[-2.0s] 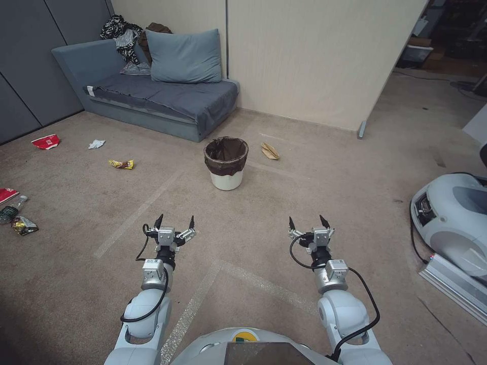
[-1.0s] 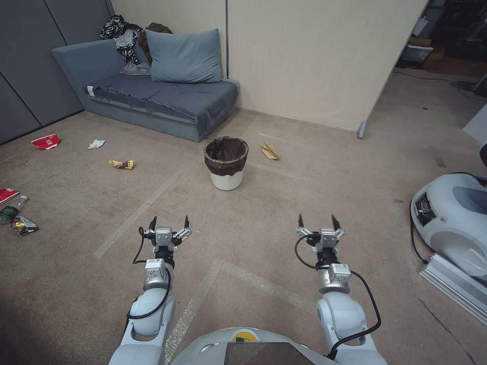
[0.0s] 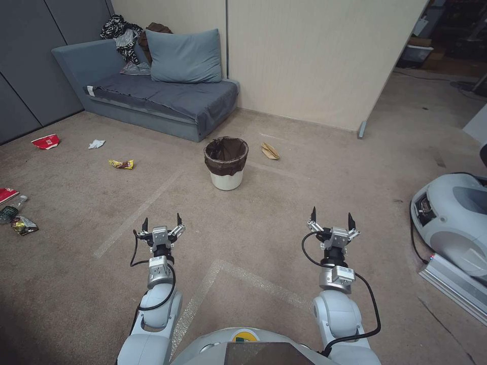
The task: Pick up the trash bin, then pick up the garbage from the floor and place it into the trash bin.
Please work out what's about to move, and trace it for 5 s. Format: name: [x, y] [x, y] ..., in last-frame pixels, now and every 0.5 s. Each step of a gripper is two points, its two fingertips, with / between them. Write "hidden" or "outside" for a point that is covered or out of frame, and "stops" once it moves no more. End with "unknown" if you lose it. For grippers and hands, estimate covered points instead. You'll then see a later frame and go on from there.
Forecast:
white trash bin with dark liner: [226, 163] [226, 163] [226, 172] [226, 195] [224, 223] [223, 234] stops
brown paper bag: [270, 151] [270, 152] [272, 158] [277, 175] [282, 194] [283, 201] stops
robot's left gripper: [148, 218]/[179, 213] [147, 217]/[178, 212] [147, 216]/[178, 211] [147, 216]/[178, 211] [146, 216]/[177, 211] [145, 216]/[176, 210] [141, 204]/[173, 200] [163, 188]/[191, 190] [176, 195]/[201, 198] [182, 203]/[206, 204] [184, 208]/[207, 208]

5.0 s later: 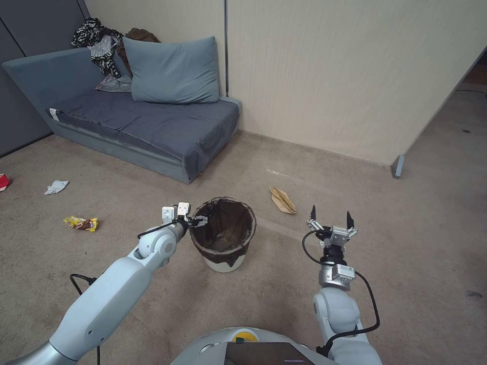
white trash bin with dark liner: [223, 233] [223, 233] [223, 233] [223, 234] [224, 234] [228, 228] [223, 210] [218, 224] [220, 236] [223, 237] [224, 235]
brown paper bag: [283, 200] [283, 200] [283, 200] [283, 200] [283, 200] [283, 200] [283, 200] [283, 200] [283, 200] [284, 203] [285, 211]
robot's left gripper: [184, 208]/[207, 208] [188, 216]/[211, 216] [193, 217]/[210, 217] [201, 222]/[206, 222] [201, 225]/[201, 225] [205, 214]/[205, 214] [194, 199]/[194, 199] [187, 215]/[187, 215] [191, 226]/[191, 226] [193, 225]/[194, 225] [194, 224]/[194, 224]
robot's right gripper: [348, 212]/[316, 206] [347, 211]/[315, 204] [347, 210]/[315, 203] [348, 209]/[316, 202] [349, 209]/[316, 202] [351, 207]/[319, 200] [356, 206]/[323, 198] [358, 206]/[325, 197] [361, 206]/[327, 197] [366, 205]/[332, 197] [366, 204]/[332, 196]

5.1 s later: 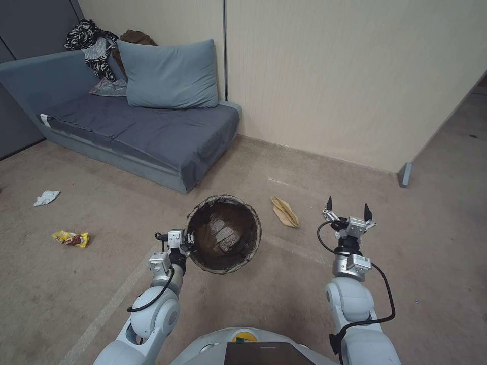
brown paper bag: [285, 212] [294, 243] [304, 290] stops
robot's right gripper: [366, 204]/[332, 196] [365, 204]/[331, 196] [365, 204]/[330, 196] [365, 204]/[330, 196] [365, 204]/[330, 196] [365, 204]/[330, 196] [365, 204]/[330, 196] [363, 199]/[329, 195] [352, 195]/[320, 199] [329, 203]/[301, 212] [318, 216]/[293, 227]

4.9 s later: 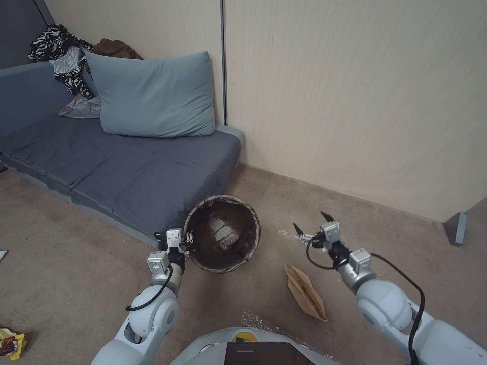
robot's right gripper: [321, 212]/[294, 222] [311, 244]/[288, 256] [314, 250]/[291, 262] [313, 256]/[290, 268] [311, 265]/[289, 278] [311, 272]/[289, 285] [311, 279]/[289, 291] [313, 281]/[292, 292] [313, 284]/[291, 294] [311, 286]/[292, 295] [303, 287]/[295, 291]

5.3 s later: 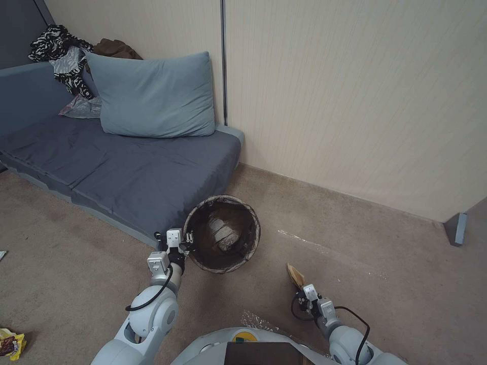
brown paper bag: [303, 289] [304, 267] [307, 219] [298, 189] [268, 186] [241, 202] [227, 214] [218, 224] [219, 223] [217, 234] [215, 237]
robot's right gripper: [298, 289]/[297, 289] [300, 284]/[299, 284] [305, 216]/[305, 216] [302, 190]/[301, 190] [281, 182]/[281, 182] [242, 200]/[242, 200] [222, 223]/[222, 223] [213, 227]/[213, 227] [219, 223]/[212, 229] [231, 213]/[211, 232] [245, 199]/[220, 221]

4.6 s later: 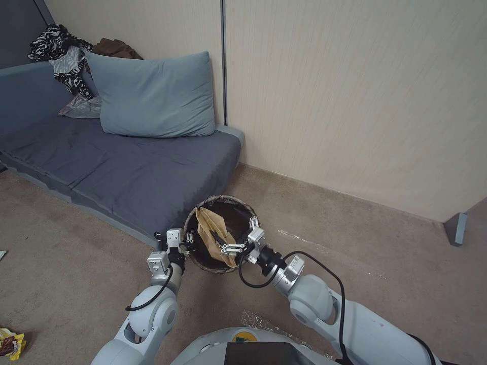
white trash bin with dark liner: [222, 234] [222, 234] [222, 234] [222, 234] [227, 238] [249, 254] [257, 259] stops
brown paper bag: [216, 236] [215, 237] [215, 237] [215, 237] [220, 240] [241, 256] [248, 261] stops
robot's left gripper: [193, 223]/[193, 223] [193, 223]/[193, 223] [193, 223]/[193, 223] [193, 223]/[193, 223] [202, 226]/[203, 226] [228, 242]/[228, 242] stops
robot's right gripper: [234, 211]/[211, 232] [248, 196]/[222, 217] [316, 169]/[285, 179] [369, 189]/[334, 186] [361, 210]/[327, 205] [363, 210]/[328, 204] [362, 208]/[328, 202] [361, 207]/[328, 201] [359, 206]/[326, 200] stops

